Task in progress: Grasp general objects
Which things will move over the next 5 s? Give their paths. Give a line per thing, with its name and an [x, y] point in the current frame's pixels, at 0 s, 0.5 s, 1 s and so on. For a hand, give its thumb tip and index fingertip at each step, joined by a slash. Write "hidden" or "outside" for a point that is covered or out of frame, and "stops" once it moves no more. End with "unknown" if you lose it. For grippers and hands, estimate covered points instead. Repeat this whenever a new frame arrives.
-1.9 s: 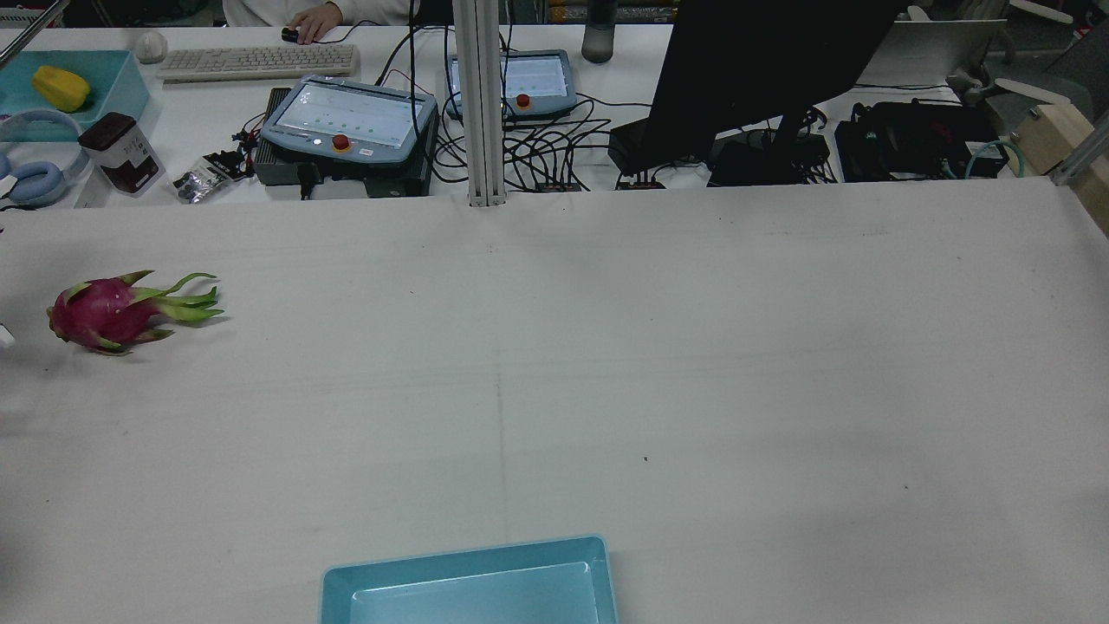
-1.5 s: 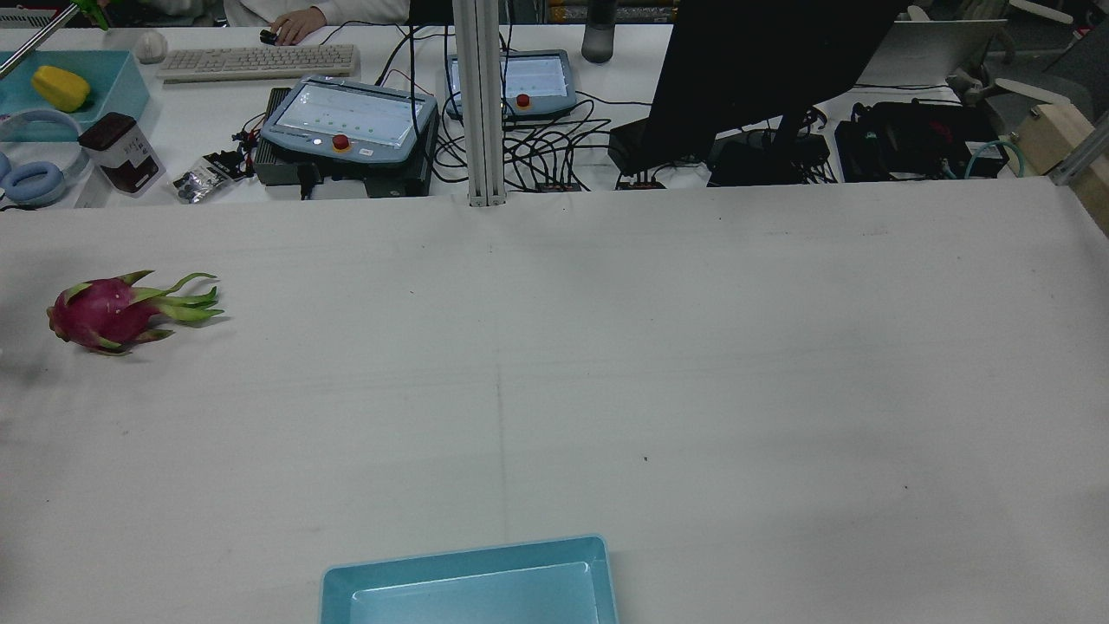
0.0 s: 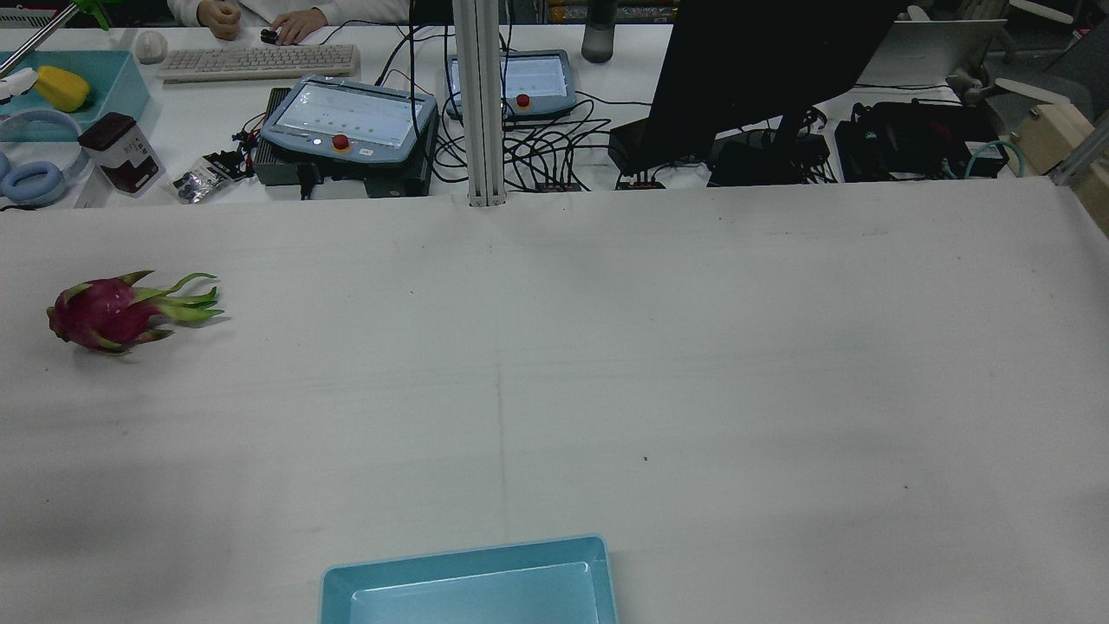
robot hand: [0, 257]/[33, 76] [47, 286]/[97, 108] [97, 336]/[143, 172] [132, 372]/[175, 221] [138, 377]/[178, 234] [140, 378]/[176, 237] [139, 375]/[159, 260] [137, 376]/[141, 286] [135, 378]/[139, 289] [131, 376]/[147, 244] [124, 378]/[143, 234]

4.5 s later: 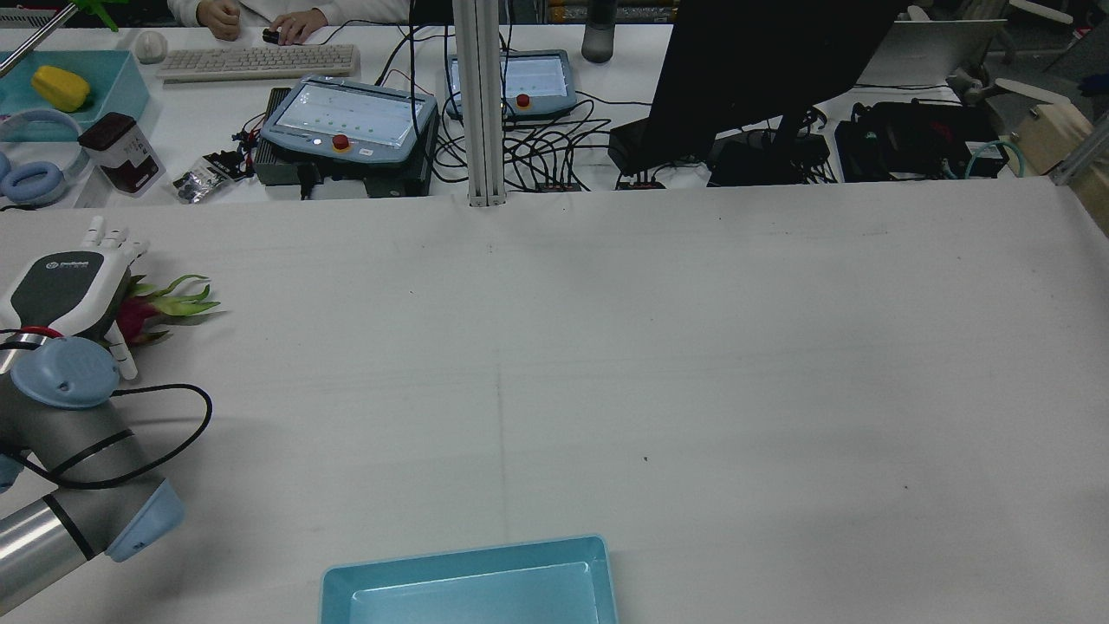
pink dragon fruit: [121, 314] [116, 319] [116, 321] [114, 322] [113, 322] [113, 322] [113, 322] [116, 302] [120, 274] [124, 246] [164, 225]
robot hand: [132, 376]/[147, 244] [124, 378]/[144, 234] [116, 380]/[137, 233] [112, 382]/[133, 242] [108, 385]/[129, 252] [109, 385]/[126, 284] [110, 385]/[125, 292] [117, 369]/[126, 270] [126, 346]/[129, 239] [135, 323]/[131, 207] [161, 306]/[179, 192]

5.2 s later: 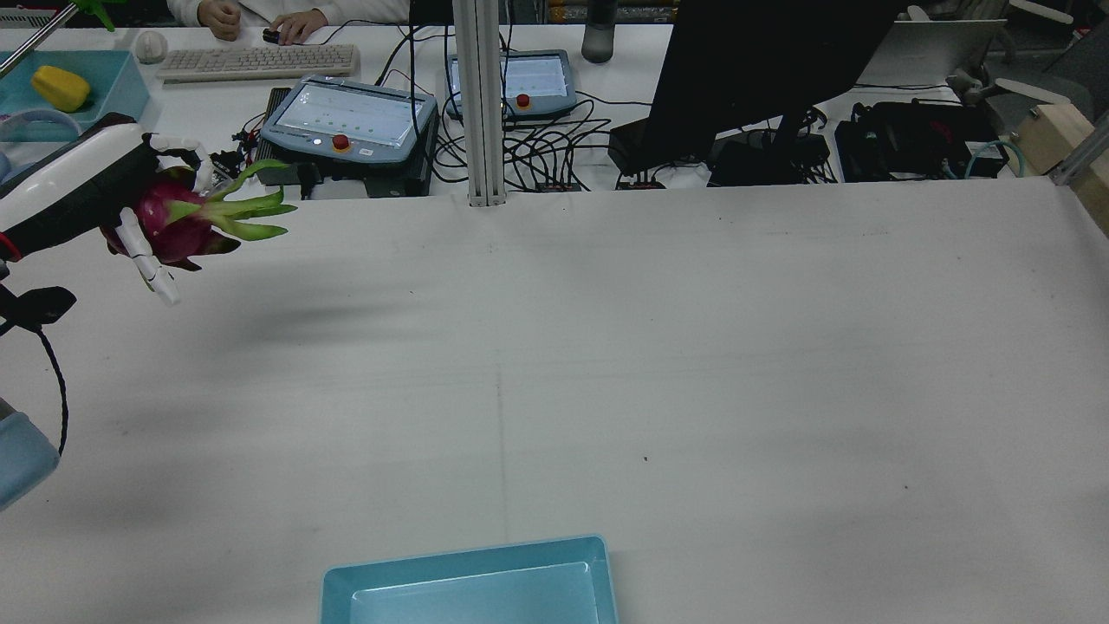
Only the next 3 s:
pink dragon fruit: [184, 217] [295, 309] [384, 403] [434, 486] [470, 558] [492, 608] [496, 622]
robot hand: [173, 300]/[203, 187] [252, 394]/[315, 280] [321, 489]/[405, 376] [364, 554]/[456, 464] [393, 597]/[493, 547] [421, 622]/[523, 605] [442, 622]/[541, 622]

